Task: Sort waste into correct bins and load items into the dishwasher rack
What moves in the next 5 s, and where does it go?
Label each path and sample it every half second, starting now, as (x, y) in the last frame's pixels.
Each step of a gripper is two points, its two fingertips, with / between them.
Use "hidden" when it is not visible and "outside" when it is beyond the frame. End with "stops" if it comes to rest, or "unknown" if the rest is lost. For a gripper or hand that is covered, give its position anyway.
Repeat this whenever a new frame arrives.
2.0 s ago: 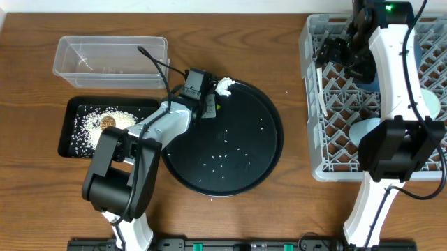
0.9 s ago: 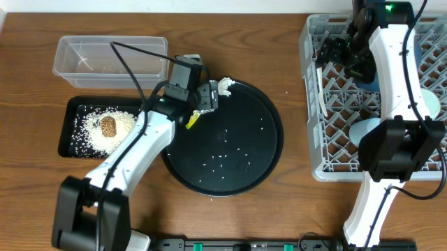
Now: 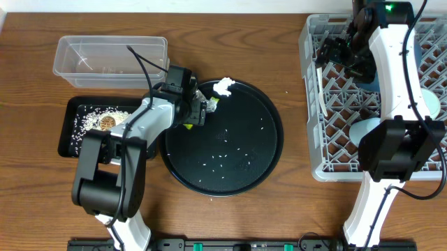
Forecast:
yellow-green foil wrapper: (202, 108) (206, 105) (198, 29) (148, 22) (153, 60) hidden hidden hidden (153, 60) stops
left gripper: (183, 101)/(202, 106) (190, 101)/(196, 103) (181, 36)/(188, 37) (129, 27)/(143, 26) (104, 47)/(149, 44) (140, 50)/(182, 52) (167, 62)/(203, 66) (195, 75)/(225, 80) (212, 83)/(237, 89) (216, 85)/(235, 90) (220, 83)/(227, 85)

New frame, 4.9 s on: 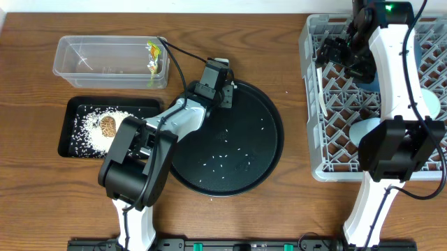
crumpled white tissue: (226, 86) (223, 65) (222, 52) hidden hidden hidden (123, 67) stops
left gripper: (221, 87)/(228, 89) (217, 66)/(224, 67) (195, 53)/(202, 54) (147, 53)/(157, 52) (107, 56)/(119, 54) (92, 72)/(116, 72) (77, 87)/(112, 90) (76, 151)/(115, 151) (78, 176)/(119, 176) (80, 185)/(125, 182) (97, 166)/(142, 158)

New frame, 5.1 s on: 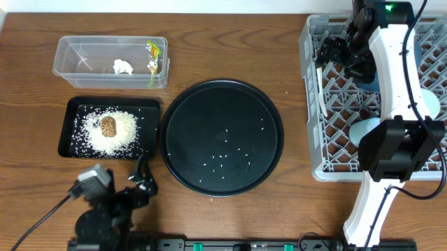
left gripper: (101, 162)/(145, 153) (112, 151)/(155, 144) (114, 150)/(159, 144) stops
right gripper: (318, 63)/(347, 73) (318, 63)/(347, 73) (318, 63)/(347, 73) (316, 63)/(346, 73) (313, 64)/(344, 73) (294, 61)/(330, 70) (272, 72)/(335, 73) (391, 132)/(383, 107) (362, 151)/(401, 144) (345, 155)/(387, 155) (328, 141)/(368, 138)

